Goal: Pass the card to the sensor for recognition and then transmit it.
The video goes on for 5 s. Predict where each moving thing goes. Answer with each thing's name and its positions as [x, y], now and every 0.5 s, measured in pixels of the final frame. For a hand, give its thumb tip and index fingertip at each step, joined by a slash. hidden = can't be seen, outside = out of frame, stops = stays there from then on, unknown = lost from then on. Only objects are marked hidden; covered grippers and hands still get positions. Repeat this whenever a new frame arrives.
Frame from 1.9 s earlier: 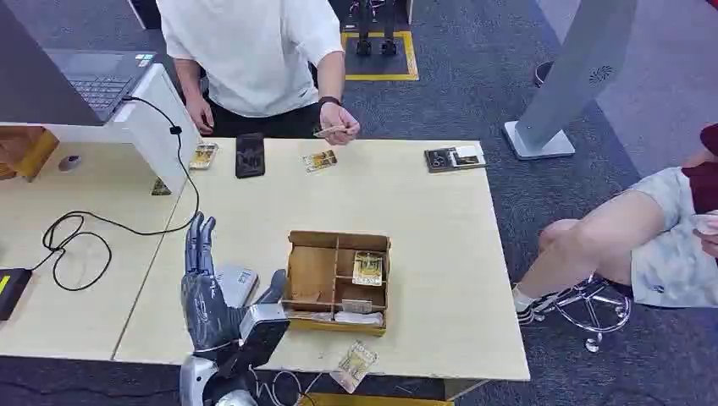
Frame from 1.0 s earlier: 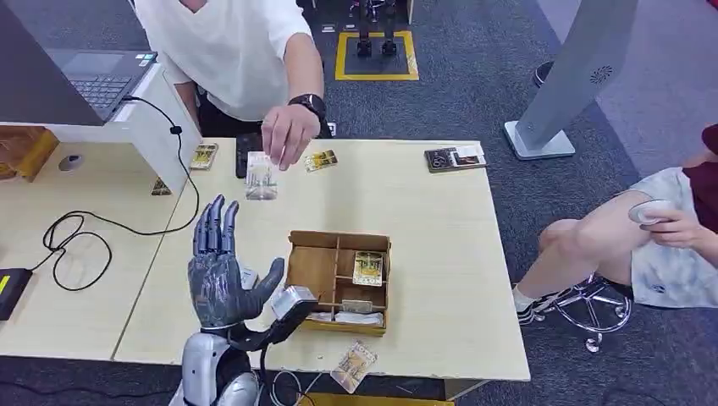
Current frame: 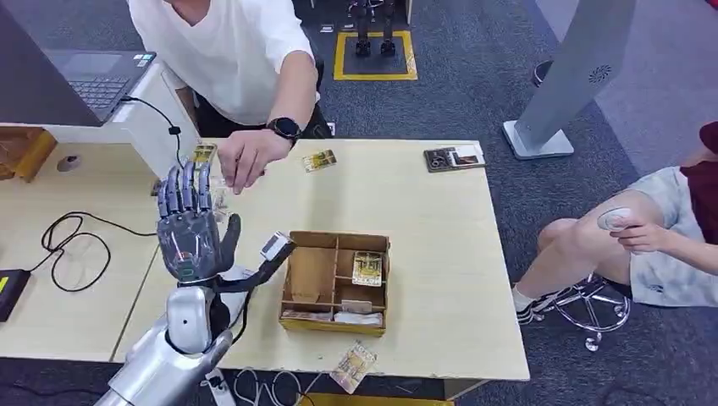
pale printed card: [214, 200] [223, 201] [226, 196] [248, 209] [250, 215] [237, 212] [237, 211] [243, 207] [244, 222] [245, 237] [243, 248]
white handheld controller: [620, 222] [623, 223] [622, 223] [619, 224] [615, 229] [616, 229] [618, 231] [628, 249] [625, 256] [622, 264] [616, 269]
robot hand: [236, 215]/[205, 164] [237, 211]/[237, 202] [254, 222]/[239, 183] [261, 228]/[236, 170] [256, 234]/[228, 170] [240, 225]/[228, 188] [249, 212]/[248, 203] [246, 209]/[243, 201] [246, 224]/[241, 215] [247, 239]/[239, 229] [245, 250]/[235, 239]
human hand with wristwatch: [224, 177]/[229, 186] [226, 179]/[231, 188] [232, 173]/[237, 183] [250, 185]/[257, 194] [252, 188]/[260, 200] [243, 187]/[251, 197] [252, 187]/[258, 199] [307, 146]/[319, 164] [286, 141]/[295, 161] [265, 136]/[271, 158] [253, 137]/[255, 157]
human hand (operator) on the right: [623, 218]/[610, 232] [625, 220]/[611, 233] [624, 219]/[610, 233] [623, 223]/[607, 236] [619, 227]/[602, 239] [619, 227]/[606, 239] [620, 228]/[608, 239] [626, 236]/[614, 255] [623, 243]/[608, 262] [620, 250]/[602, 268] [615, 255]/[596, 273]

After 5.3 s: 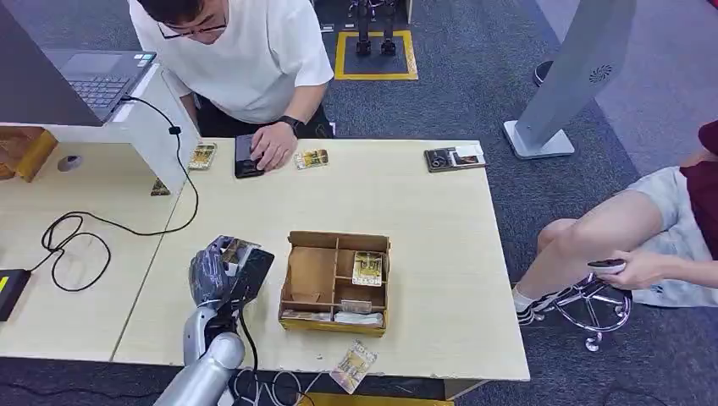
pale printed card: [239, 251] [236, 257] [232, 265] [231, 260] [225, 259] [218, 260] [209, 261] [206, 264] [232, 264] [239, 254] [245, 232]
light grey card reader: [229, 293] hidden hidden hidden hidden hidden [228, 283] [234, 281] [249, 289] stops
white handheld controller: [610, 270] [604, 276] [601, 277] [607, 274] [602, 277] [595, 282] [587, 280] [582, 269] [584, 266] [601, 247] [614, 228]
robot hand: [242, 253]/[231, 240] [240, 259]/[229, 246] [239, 266]/[230, 255] [235, 260]/[225, 249] [228, 256]/[219, 247] [220, 254]/[214, 246] [212, 255]/[207, 248] [212, 260]/[207, 253] [243, 262]/[238, 253] [247, 254]/[243, 245] [250, 234]/[246, 225]
human hand with wristwatch: [254, 144]/[251, 158] [257, 140]/[250, 156] [257, 141]/[251, 158] [257, 141]/[252, 159] [246, 177]/[247, 194] [233, 221]/[241, 238] [248, 229]/[258, 241] [297, 190]/[305, 194] [317, 189]/[325, 194] [298, 212]/[307, 220] [257, 240]/[272, 252]
human hand (operator) on the right: [611, 256]/[593, 275] [605, 260]/[591, 282] [601, 262]/[588, 283] [605, 260]/[593, 281] [599, 263]/[590, 284] [592, 267]/[585, 288] [585, 265]/[576, 285] [580, 255]/[567, 273] [583, 253]/[570, 271] [600, 236]/[589, 251] [615, 220]/[602, 232]

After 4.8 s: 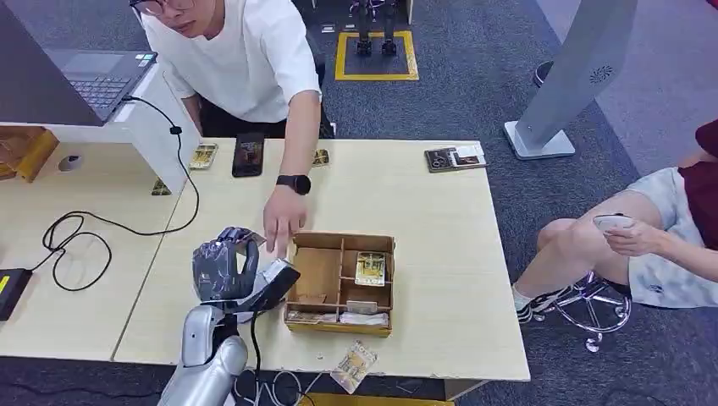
pale printed card: [247, 240] [242, 221] [246, 234] [251, 244] [258, 251] [258, 246] [232, 252] [217, 243] [207, 239] [216, 228] [223, 186]
light grey card reader: [251, 290] [250, 276] [245, 274] [243, 273] [242, 273] [241, 273] [214, 274] [208, 275] stops
white handheld controller: [616, 228] [611, 229] [597, 236] [585, 243] [576, 250] [574, 258] [576, 262] [582, 264] [586, 254] [591, 237] [598, 236]
robot hand: [252, 242]/[248, 233] [247, 222]/[242, 213] [251, 235]/[246, 225] [255, 243]/[249, 233] [258, 249]/[254, 239] [256, 246]/[247, 239] [230, 249]/[219, 237] [219, 246]/[209, 233] [210, 242]/[199, 230] [218, 241]/[201, 227] [244, 239]/[206, 212]
human hand with wristwatch: [269, 247]/[280, 257] [239, 230]/[259, 244] [258, 208]/[269, 218] [267, 206]/[275, 213] [269, 216]/[279, 221] [267, 229]/[284, 239] [252, 237]/[256, 246] [243, 230]/[254, 239] [219, 224]/[240, 238] [228, 221]/[237, 227] [228, 180]/[232, 185]
human hand (operator) on the right: [616, 219]/[604, 231] [613, 222]/[599, 233] [601, 229]/[584, 242] [588, 235]/[574, 251] [573, 240]/[567, 260] [570, 247]/[565, 269] [576, 248]/[563, 269] [582, 249]/[572, 271] [585, 241]/[573, 260] [591, 225]/[579, 244] [598, 224]/[583, 243]

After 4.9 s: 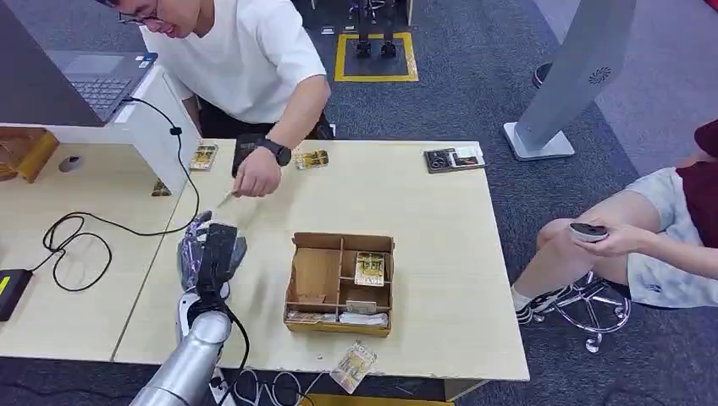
pale printed card: [228, 196] [205, 144] [202, 158] stops
white handheld controller: [592, 236] [623, 237] [692, 229] [711, 224] [709, 225] [705, 225] [693, 223] [681, 221] [674, 226] [667, 230] [661, 232]
robot hand: [242, 239]/[209, 213] [249, 240]/[195, 207] [257, 247]/[199, 205] [267, 265]/[203, 211] [288, 302]/[243, 251] [306, 333]/[279, 284] [311, 339]/[300, 289] [315, 345]/[321, 295] [315, 351]/[324, 301] [312, 353]/[325, 303] [310, 350]/[322, 298]
human hand with wristwatch: [234, 191]/[239, 195] [200, 138]/[205, 145] [196, 153]/[203, 169] [195, 167]/[203, 191] [200, 205]/[210, 222] [208, 227]/[219, 240] [232, 187]/[237, 202] [256, 146]/[256, 164] [249, 151]/[254, 167] [248, 151]/[252, 166] [257, 150]/[256, 160]
human hand (operator) on the right: [592, 224]/[578, 243] [623, 223]/[606, 243] [693, 216]/[671, 228] [711, 222]/[698, 232] [711, 226]/[694, 235] [709, 229]/[688, 236] [695, 223]/[675, 229] [682, 216]/[662, 222] [674, 220]/[654, 226] [668, 224]/[648, 229] [665, 227]/[643, 232]

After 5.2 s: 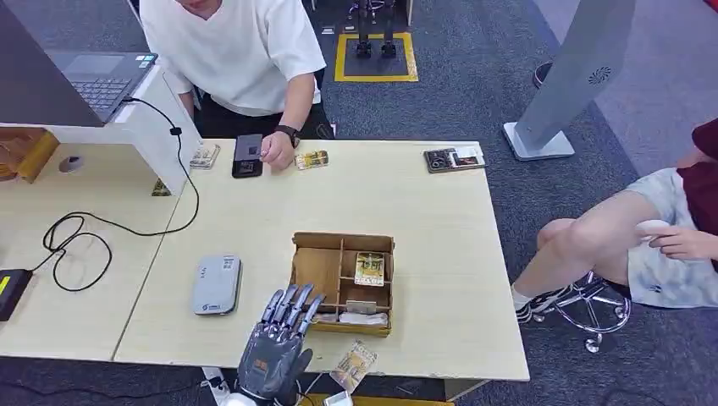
white handheld controller: [660, 232] [655, 229] [644, 223] [635, 218] [636, 219] [639, 219] [641, 218] [644, 216] [652, 213] [638, 223] [630, 225]
robot hand: [310, 350]/[322, 296] [312, 344]/[322, 290] [314, 336]/[325, 282] [317, 328]/[327, 273] [320, 316]/[328, 267] [318, 311]/[324, 277] [317, 306]/[321, 292] [319, 309]/[321, 286] [324, 321]/[325, 267] [320, 320]/[323, 267] [302, 312]/[305, 260]
human hand (operator) on the right: [664, 227]/[642, 232] [658, 224]/[638, 230] [647, 218]/[628, 225] [637, 213]/[621, 220] [639, 215]/[623, 222] [641, 214]/[625, 221] [643, 213]/[625, 221] [647, 211]/[629, 218] [655, 209]/[636, 216] [643, 218]/[625, 231] [634, 221]/[618, 233]

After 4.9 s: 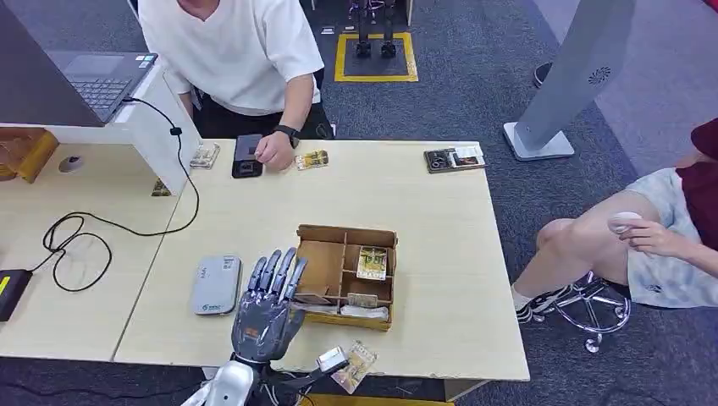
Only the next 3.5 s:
tan printed card: [313, 298] [313, 298] [314, 300] [314, 302] [316, 306] [320, 265] [306, 209] [298, 175]
white handheld controller: [630, 225] [630, 225] [630, 225] [630, 225] [655, 210] [657, 181] [602, 167] [580, 169]
robot hand: [302, 312]/[304, 259] [305, 311]/[312, 265] [306, 312]/[312, 283] [307, 314]/[313, 302] [309, 312]/[312, 303] [306, 270]/[310, 261] [298, 211]/[300, 202] [294, 177]/[295, 167]
human hand with wristwatch: [256, 153]/[260, 159] [256, 153]/[260, 159] [256, 153]/[260, 159] [256, 153]/[260, 159] [257, 153]/[260, 159] [264, 150]/[265, 156] [287, 154]/[297, 168] [301, 157]/[311, 192]
human hand (operator) on the right: [634, 221]/[618, 233] [634, 221]/[618, 233] [634, 221]/[618, 233] [634, 221]/[618, 233] [657, 206]/[637, 211] [657, 174]/[636, 187] [601, 158]/[583, 169] [580, 162]/[564, 173]

